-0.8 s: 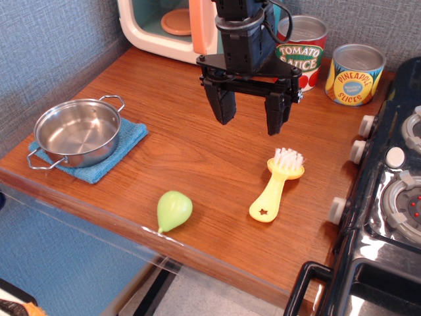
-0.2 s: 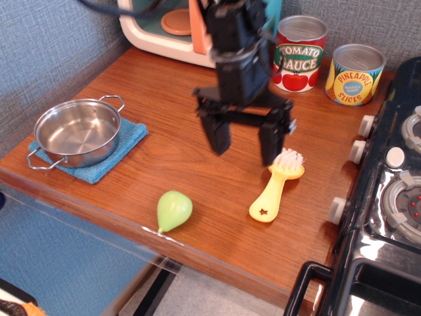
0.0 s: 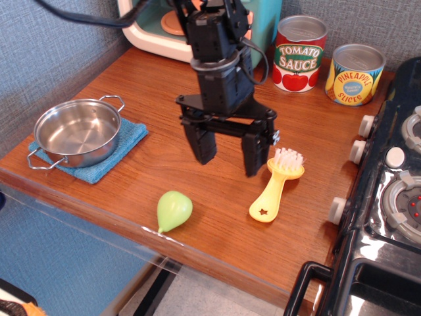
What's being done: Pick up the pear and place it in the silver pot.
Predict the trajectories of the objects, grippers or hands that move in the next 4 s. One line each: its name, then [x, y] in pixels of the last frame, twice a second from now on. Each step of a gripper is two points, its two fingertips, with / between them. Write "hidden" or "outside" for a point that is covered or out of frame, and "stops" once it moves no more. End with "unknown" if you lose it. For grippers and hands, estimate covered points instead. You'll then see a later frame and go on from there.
green toy pear: [174, 211] [176, 206] [183, 213] [192, 206] [199, 178] [126, 134] [78, 108] [69, 117] [61, 128]
black robot gripper: [205, 162]/[252, 174] [181, 182]/[224, 202] [165, 204]/[207, 228] [170, 200]/[211, 221] [182, 176]/[220, 190] [109, 139]/[147, 145] [61, 118]/[98, 118] [75, 113]/[118, 116] [101, 111]/[146, 120]

